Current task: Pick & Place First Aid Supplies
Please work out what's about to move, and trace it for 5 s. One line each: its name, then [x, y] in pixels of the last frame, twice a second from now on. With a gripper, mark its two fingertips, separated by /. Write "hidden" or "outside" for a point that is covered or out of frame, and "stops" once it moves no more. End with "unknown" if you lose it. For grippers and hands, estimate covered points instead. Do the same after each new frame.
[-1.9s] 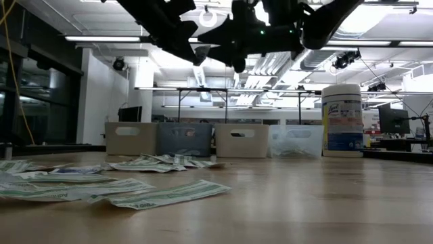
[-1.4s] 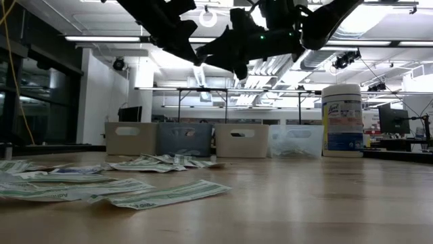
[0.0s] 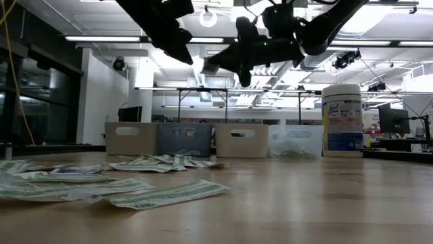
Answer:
small square packet: [210, 66] [233, 99] [243, 124] hidden hidden hidden hidden hidden hidden hidden hidden
green and white wrapped bandage: [8, 165] [8, 165] [8, 165] [8, 165] [8, 165] [8, 165] [8, 165] [7, 164] [6, 162] [4, 161] [65, 140]
robot's left gripper: [188, 60]/[192, 63] [174, 66]/[179, 71] [173, 80]/[177, 82] [166, 91]/[169, 93] [150, 94]/[151, 96] [88, 113]/[89, 115] outside/[1, 139] outside outside outside [51, 153]/[51, 153]
robot's right gripper: [209, 60]/[209, 60] [233, 100]/[233, 100] [240, 121]/[240, 121] [237, 122]/[242, 128] [239, 97]/[245, 105] [242, 84]/[246, 92] [242, 81]/[246, 90] [242, 81]/[245, 89] [242, 81]/[245, 89] [242, 81]/[246, 90] [243, 75]/[244, 86]

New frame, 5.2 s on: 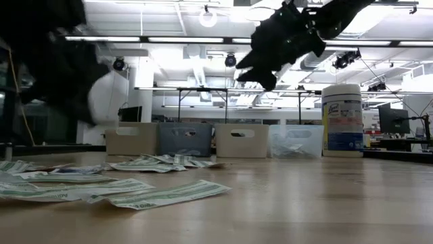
green and white wrapped bandage: [106, 126] [150, 77] [181, 64] [185, 60] [185, 60] [185, 60] [185, 60] [186, 64] [202, 76] [236, 96] [271, 116]
robot's left gripper: [97, 124]/[97, 124] [145, 80]/[145, 80] [174, 67]/[174, 67] [177, 64]/[177, 64] [177, 64]/[177, 64] [177, 64]/[177, 64] [178, 64]/[178, 64] [173, 68]/[177, 67] [163, 78]/[171, 77] [160, 79]/[169, 79] [132, 70]/[138, 71]
robot's right gripper: [237, 67]/[237, 79] [214, 44]/[215, 54] [206, 40]/[207, 51] [199, 42]/[200, 54] [190, 50]/[192, 61] [191, 55]/[191, 56] [191, 54]/[191, 54] [193, 61]/[193, 61] [213, 70]/[213, 70] [266, 92]/[266, 92] [281, 111]/[281, 111]

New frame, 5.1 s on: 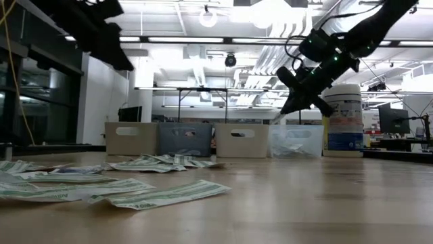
green and white wrapped bandage: [277, 120] [282, 128] [282, 133] [280, 142] stops
robot's left gripper: [126, 68]/[132, 69] [107, 58]/[112, 59] [106, 66]/[108, 67] [114, 83]/[115, 77] [117, 115]/[125, 101] [132, 135]/[145, 120] [139, 149]/[153, 133] [137, 152]/[152, 136] [141, 153]/[157, 138] [148, 159]/[164, 143] [151, 157]/[167, 142]
robot's right gripper: [281, 113]/[281, 113] [283, 116]/[285, 117] [276, 108]/[284, 115] [279, 79]/[284, 86] [278, 73]/[284, 80] [277, 70]/[281, 78] stops

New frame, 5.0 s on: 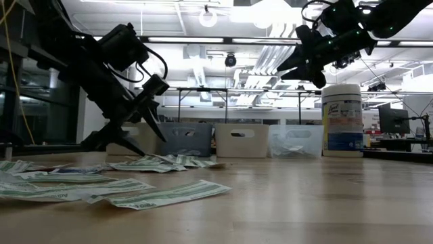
green and white wrapped bandage: [164, 159] [168, 159] [170, 158] [173, 156] [176, 154] [181, 148] [189, 128] [211, 82] [221, 40] [234, 18] [235, 18]
robot's left gripper: [151, 157]/[167, 142] [154, 155]/[169, 139] [155, 153]/[167, 141] [160, 148]/[162, 147] [161, 148]/[161, 148] [169, 136]/[169, 136] [178, 108]/[178, 108] [196, 65]/[196, 65] [201, 23]/[201, 23] [212, 14]/[212, 14] [212, 13]/[212, 13]
robot's right gripper: [277, 70]/[281, 77] [277, 70]/[281, 77] [277, 71]/[281, 77] [278, 71]/[281, 78] [278, 72]/[281, 79] [277, 69]/[280, 77] [277, 62]/[278, 72] [267, 44]/[264, 56] [253, 33]/[250, 46] [247, 19]/[242, 33] [254, 24]/[246, 40]

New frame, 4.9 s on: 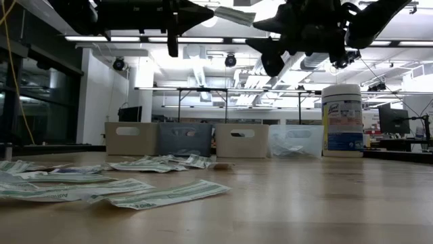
green and white wrapped bandage: [235, 16] [233, 24] [233, 25] [232, 26] [230, 26] [255, 65] [280, 104] [293, 124] [294, 136] [294, 144] [294, 144]
robot's left gripper: [212, 13]/[212, 13] [212, 13]/[212, 13] [212, 13]/[212, 13] [212, 14]/[212, 13] [212, 18]/[212, 12] [200, 35]/[202, 23] [184, 50]/[189, 40] [171, 73]/[178, 65] [171, 74]/[178, 66] [170, 101]/[177, 93] [164, 141]/[171, 138]
robot's right gripper: [253, 26]/[246, 40] [250, 23]/[243, 40] [246, 27]/[242, 38] [243, 33]/[243, 33] [243, 33]/[243, 33] [256, 72]/[256, 72] [289, 106]/[289, 106] [298, 118]/[298, 118] [296, 119]/[301, 122] [278, 107]/[285, 112] [274, 77]/[279, 83]

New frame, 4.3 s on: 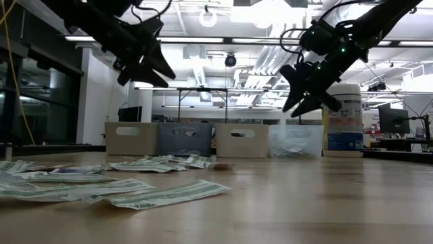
small flat packet: [176, 159] [176, 159] [176, 159] [176, 159] [176, 158] [175, 156] [194, 128] [227, 82] [233, 64] [240, 46] [241, 45]
robot's left gripper: [168, 86]/[175, 78] [167, 127]/[175, 122] [168, 148]/[173, 148] [166, 162]/[170, 163] [157, 169]/[159, 170] [157, 170]/[157, 170] [190, 128]/[190, 128] [226, 61]/[226, 61] [231, 41]/[231, 41] stops
robot's right gripper: [284, 113]/[292, 117] [274, 93]/[279, 99] [277, 57]/[280, 63] [278, 53]/[282, 59] [278, 53]/[281, 59] [279, 54]/[282, 60] [278, 53]/[281, 59] [277, 48]/[279, 56] [261, 26]/[261, 38] [249, 34]/[249, 47] [245, 35]/[245, 42]

